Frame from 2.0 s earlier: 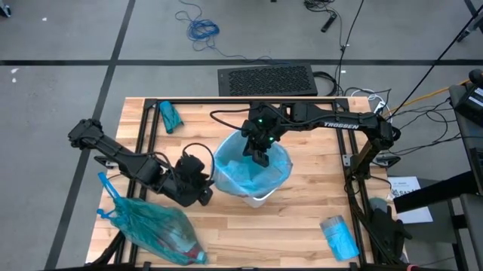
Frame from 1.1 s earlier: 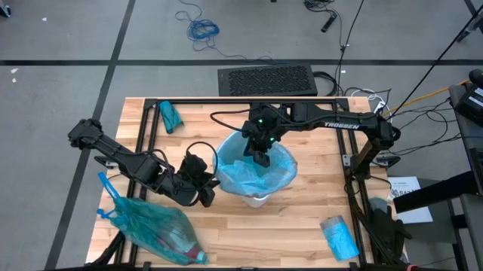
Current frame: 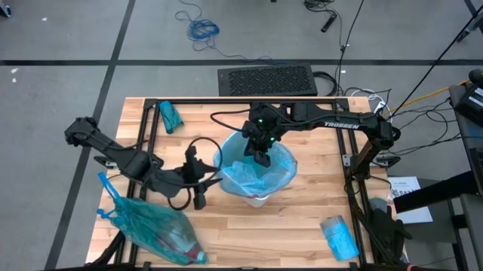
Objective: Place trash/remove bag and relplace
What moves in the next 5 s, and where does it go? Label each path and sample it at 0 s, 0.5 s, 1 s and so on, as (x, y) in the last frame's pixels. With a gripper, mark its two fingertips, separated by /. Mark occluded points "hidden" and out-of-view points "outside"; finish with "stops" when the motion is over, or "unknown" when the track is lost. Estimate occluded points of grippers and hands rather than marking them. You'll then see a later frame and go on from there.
light blue bin liner: (255, 164) (256, 164) (256, 164) (254, 164) (252, 166) (248, 169) (248, 175) stops
robot's left gripper: (221, 171)/(223, 179) (221, 161)/(223, 169) (224, 156)/(225, 164) (230, 157)/(232, 164) (228, 152)/(230, 160) (212, 148)/(214, 156) (207, 151)/(209, 159) (212, 167)/(215, 174) (211, 155)/(214, 162) (212, 164)/(214, 171) (207, 194)/(210, 201)
robot's right gripper: (245, 155)/(245, 155) (245, 156)/(245, 155) (251, 160)/(251, 160) (253, 167)/(253, 167) (248, 164)/(248, 164) (245, 169)/(245, 169) (244, 172)/(244, 172) stops

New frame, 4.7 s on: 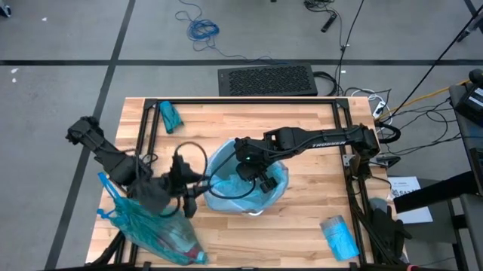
white plastic bin: (249, 177) (250, 177) (253, 176) (269, 176) (279, 176) (279, 175) (278, 173) (278, 172) (278, 172) (243, 157) (235, 155)
light blue bin liner: (246, 175) (247, 174) (250, 172) (255, 171) (262, 172) (266, 172) (266, 168) (266, 167) (264, 167) (230, 148) (223, 143)
robot's left gripper: (211, 177)/(214, 185) (209, 186)/(213, 192) (217, 170)/(221, 177) (219, 162)/(222, 169) (221, 166)/(224, 173) (208, 185)/(209, 193) (200, 184)/(202, 191) (200, 183)/(202, 190) (199, 182)/(202, 189) (197, 176)/(200, 184) (189, 168)/(192, 175)
robot's right gripper: (244, 174)/(244, 174) (244, 174)/(243, 173) (244, 172)/(244, 172) (248, 177)/(248, 177) (257, 169)/(256, 169) (261, 169)/(261, 169) (268, 155)/(267, 152) (273, 142)/(271, 134) (270, 145)/(269, 143) (248, 130)/(248, 130) (242, 128)/(242, 128)

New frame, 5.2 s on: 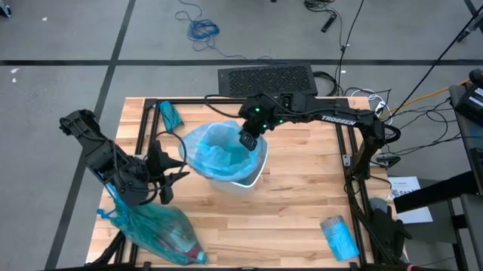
light blue bin liner: (223, 151) (226, 149) (233, 153) (229, 158) stops
robot's left gripper: (188, 165)/(190, 173) (187, 164)/(189, 171) (187, 161)/(189, 168) (187, 159)/(189, 167) (186, 159)/(189, 167) (187, 161)/(190, 168) (187, 159)/(190, 167) (189, 154)/(192, 161) (198, 159)/(201, 167) (215, 162)/(218, 169) (218, 164)/(221, 171)
robot's right gripper: (239, 132)/(240, 130) (240, 128)/(243, 122) (255, 133)/(257, 127) (249, 139)/(250, 133) (253, 131)/(255, 124) (267, 136)/(269, 130) (263, 161)/(263, 153) (258, 172)/(257, 164) (262, 173)/(262, 167) (261, 185)/(260, 179) (255, 196)/(253, 187)

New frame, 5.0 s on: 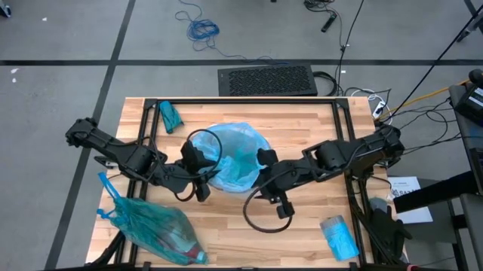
light blue bin liner: (230, 157) (230, 158) (230, 159) (229, 156) (226, 156) (224, 155) (221, 155) (219, 154) (222, 151) stops
robot's left gripper: (218, 164)/(221, 171) (217, 164)/(220, 171) (217, 164)/(220, 171) (217, 164)/(220, 171) (218, 164)/(221, 171) (208, 150)/(211, 158) (188, 153)/(193, 159) (179, 163)/(184, 169) (182, 165)/(187, 170) (186, 167)/(190, 173) (187, 164)/(191, 169)
robot's right gripper: (255, 196)/(253, 187) (251, 191)/(251, 190) (251, 195)/(251, 195) (247, 192)/(247, 192) (248, 194)/(248, 194) (245, 194)/(245, 194) (244, 189)/(244, 189) (242, 187)/(242, 187) (241, 186)/(241, 186) (246, 193)/(245, 190) (248, 195)/(246, 184)

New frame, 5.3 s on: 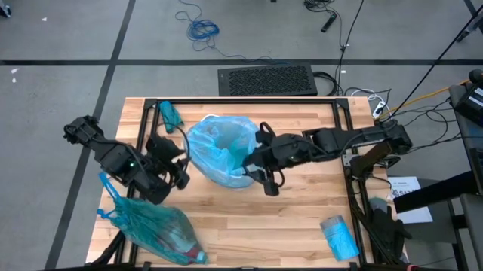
white plastic bin: (226, 153) (228, 158) (230, 162) (234, 165) (235, 168) (236, 170) (238, 171) (240, 171) (243, 172) stops
light blue bin liner: (224, 151) (226, 157) (228, 164) (233, 166) (234, 168) (235, 170) (236, 171) (239, 171) (243, 172) stops
robot's left gripper: (186, 153)/(191, 159) (186, 150)/(191, 156) (191, 156)/(196, 161) (195, 155)/(200, 161) (195, 165)/(199, 171) (194, 170)/(198, 175) (200, 178)/(203, 181) (208, 184)/(211, 188) (212, 187)/(215, 191) (208, 188)/(211, 192) (206, 193)/(209, 197)
robot's right gripper: (243, 175)/(243, 167) (235, 167)/(234, 161) (233, 162)/(233, 156) (237, 158)/(237, 153) (237, 158)/(238, 153) (237, 158)/(237, 153) (237, 158)/(237, 153) (237, 158)/(237, 153) (239, 159)/(239, 154) (245, 167)/(244, 162) (256, 154)/(256, 148)

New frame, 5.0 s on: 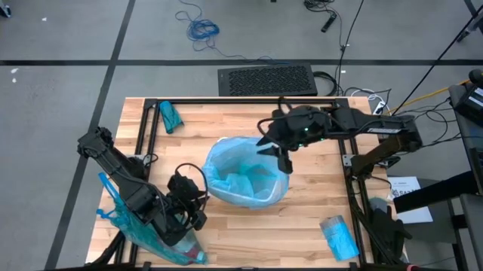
white plastic bin: (246, 172) (246, 172) (243, 169) (237, 161) (235, 160) (234, 159) (232, 159) (231, 157) (229, 155) stops
light blue bin liner: (246, 172) (246, 172) (242, 168) (234, 161) (233, 160) (231, 159) (230, 158) (229, 156) (225, 154) stops
robot's left gripper: (206, 193)/(209, 197) (213, 201)/(216, 204) (218, 188)/(221, 191) (208, 161)/(212, 164) (197, 164)/(200, 168) (199, 180)/(202, 184) (209, 182)/(212, 184) (206, 178)/(209, 180) (195, 164)/(198, 166) stops
robot's right gripper: (256, 154)/(256, 148) (272, 126)/(274, 121) (267, 148)/(267, 144) (260, 171)/(260, 167) (265, 169)/(266, 165) (268, 125)/(270, 121) (258, 121)/(259, 119) (258, 130)/(258, 128) (261, 137)/(261, 135) (267, 128)/(268, 126) (254, 140)/(255, 138)

